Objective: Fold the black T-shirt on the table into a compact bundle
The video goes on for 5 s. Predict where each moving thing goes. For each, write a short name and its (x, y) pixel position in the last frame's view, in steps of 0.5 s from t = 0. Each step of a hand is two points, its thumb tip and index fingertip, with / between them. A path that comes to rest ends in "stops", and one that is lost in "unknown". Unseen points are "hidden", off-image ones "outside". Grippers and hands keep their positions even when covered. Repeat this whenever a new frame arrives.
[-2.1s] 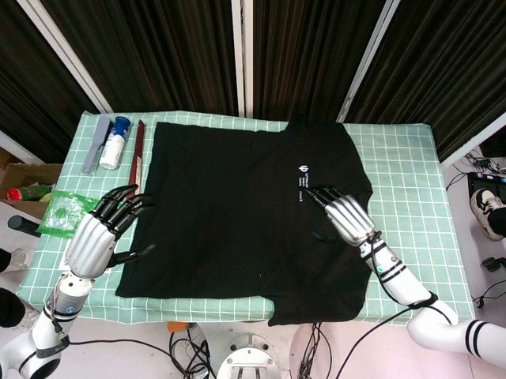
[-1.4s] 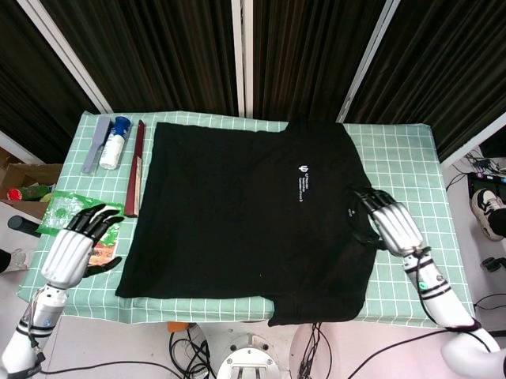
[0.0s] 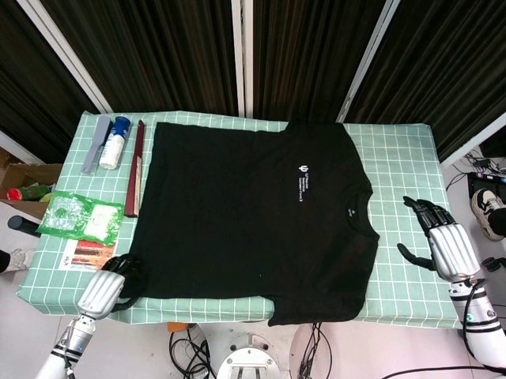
black T-shirt: (257, 219) (257, 219) (257, 219) (257, 219) (258, 224) (260, 241) (263, 242) (267, 223) (264, 210) (261, 205) (259, 203)
left five-fingered robot hand: (138, 293)/(142, 268) (142, 287)/(146, 266) (145, 285)/(148, 265) (144, 285)/(147, 266) (135, 295)/(137, 275) (118, 325)/(123, 294) (119, 311)/(124, 281) (131, 238)/(133, 222) (136, 199)/(137, 184) (135, 183)/(135, 169) (136, 176)/(136, 162)
right five-fingered robot hand: (398, 245)/(403, 197) (387, 258)/(387, 217) (380, 284)/(373, 264) (366, 298)/(359, 271) (374, 307)/(364, 277) (391, 329)/(380, 296) (394, 318)/(384, 284) (385, 260)/(376, 233) (377, 226)/(368, 201) (371, 212)/(364, 188) (367, 204)/(361, 180)

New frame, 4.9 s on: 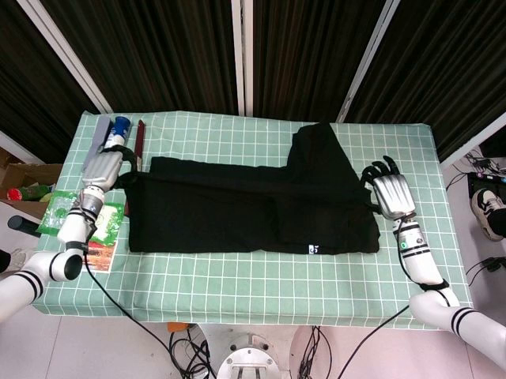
black T-shirt: (259, 203) (260, 202) (261, 201) (261, 201) (261, 201) (261, 201) (261, 201) (261, 201) (260, 201) (259, 216) (259, 240)
left five-fingered robot hand: (135, 177)/(135, 163) (139, 173)/(138, 154) (143, 170)/(141, 140) (126, 189)/(126, 156) (134, 249)/(136, 215) (150, 246)/(150, 215) (155, 242)/(157, 216) (156, 241)/(159, 217) (152, 241)/(155, 218) (142, 256)/(144, 232) (133, 289)/(133, 265)
right five-fingered robot hand: (368, 205)/(361, 181) (364, 199)/(358, 175) (360, 192)/(354, 169) (357, 190)/(353, 138) (383, 210)/(383, 158) (386, 222)/(387, 171) (385, 234)/(383, 192) (371, 251)/(370, 216) (364, 251)/(364, 225) (377, 263)/(375, 241) (384, 290)/(381, 266)

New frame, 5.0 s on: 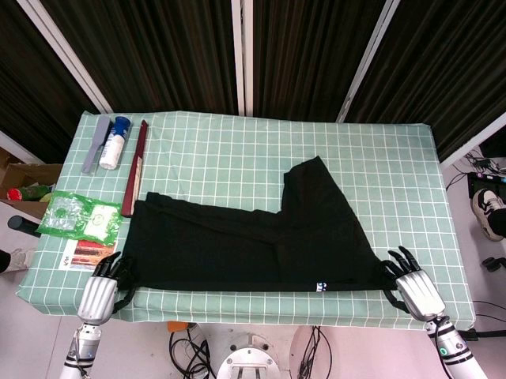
black T-shirt: (259, 240) (259, 247) (259, 247) (259, 247) (259, 247) (259, 247) (255, 250) (249, 255) stops
left five-fingered robot hand: (133, 289)/(133, 265) (132, 291)/(126, 249) (123, 269)/(115, 230) (116, 262)/(107, 223) (105, 265)/(93, 227) (103, 264)/(90, 227) (105, 264)/(92, 227) (109, 265)/(97, 228) (112, 265)/(101, 227) stops
right five-fingered robot hand: (384, 290)/(381, 266) (383, 295)/(374, 249) (355, 229)/(345, 190) (315, 179)/(307, 156) (304, 171)/(299, 155) (305, 174)/(301, 161) (307, 198)/(302, 182) (313, 240)/(308, 217) (312, 259)/(305, 232) (333, 249)/(323, 220) (336, 248)/(327, 223)

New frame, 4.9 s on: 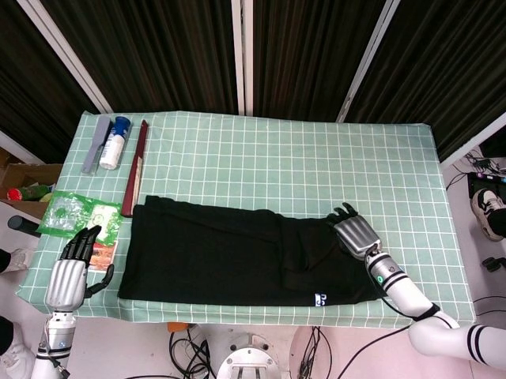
black T-shirt: (249, 256) (249, 256) (249, 256) (249, 256) (249, 256) (249, 256) (249, 256) (250, 256) (251, 256) (244, 254) (224, 249)
left five-fingered robot hand: (111, 264)/(101, 226) (115, 265)/(105, 227) (117, 265)/(108, 227) (121, 261)/(117, 226) (128, 255)/(132, 226) (132, 248)/(138, 212) (133, 244)/(144, 212) (145, 253)/(157, 218) (146, 252)/(157, 222) (132, 247)/(142, 214) (123, 239)/(134, 206)
right five-fingered robot hand: (335, 245)/(327, 219) (338, 263)/(330, 239) (353, 280)/(345, 256) (373, 272)/(361, 244) (386, 249)/(374, 238) (389, 242)/(387, 217) (387, 246)/(386, 222) (387, 248)/(386, 223) (387, 249)/(386, 224) (387, 246)/(387, 223) (390, 245)/(390, 221)

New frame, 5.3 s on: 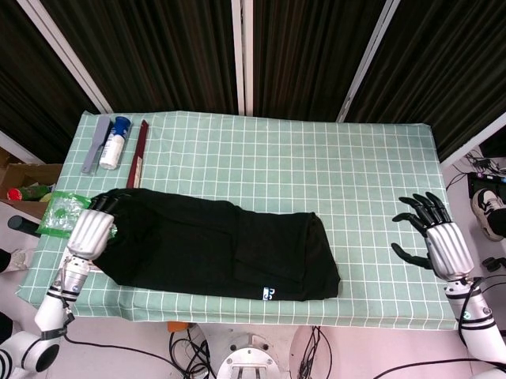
black T-shirt: (212, 246) (233, 249) (245, 251) stops
left five-fingered robot hand: (117, 235)/(129, 201) (202, 239)/(214, 209) (261, 247)/(270, 223) (266, 261)/(281, 223) (207, 248)/(202, 205) (206, 267)/(203, 244) (220, 286)/(227, 259) (229, 297)/(240, 272) (190, 253)/(193, 226) (198, 251)/(198, 226) (226, 271)/(227, 246)
right five-fingered robot hand: (392, 244)/(392, 220) (404, 245)/(406, 221) (407, 246)/(409, 222) (402, 247)/(403, 223) (384, 240)/(379, 223) (380, 233)/(372, 220) (384, 235)/(375, 221) (387, 235)/(379, 222) (389, 236)/(380, 222) stops

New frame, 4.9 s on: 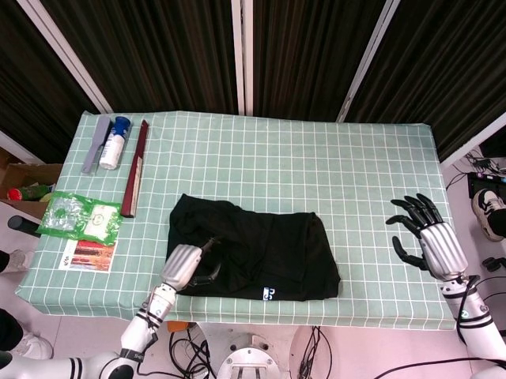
black T-shirt: (247, 251) (247, 251) (247, 251) (247, 251) (249, 250) (263, 248) (263, 248) (264, 248) (265, 249) (274, 250) (271, 249)
left five-fingered robot hand: (220, 265)/(219, 241) (251, 295)/(260, 267) (184, 253)/(187, 221) (140, 243)/(139, 222) (134, 244)/(132, 224) (133, 244)/(130, 224) (121, 241)/(117, 222) (116, 243)/(112, 223) (116, 243)/(112, 223) (121, 243)/(118, 223) (121, 245)/(118, 224)
right five-fingered robot hand: (395, 236)/(386, 223) (383, 236)/(373, 223) (309, 238)/(292, 222) (228, 249)/(213, 240) (242, 238)/(230, 221) (270, 228)/(258, 208) (260, 219)/(241, 193) (230, 215)/(219, 197) (239, 218)/(232, 203) (277, 229)/(269, 214) (277, 235)/(266, 215)

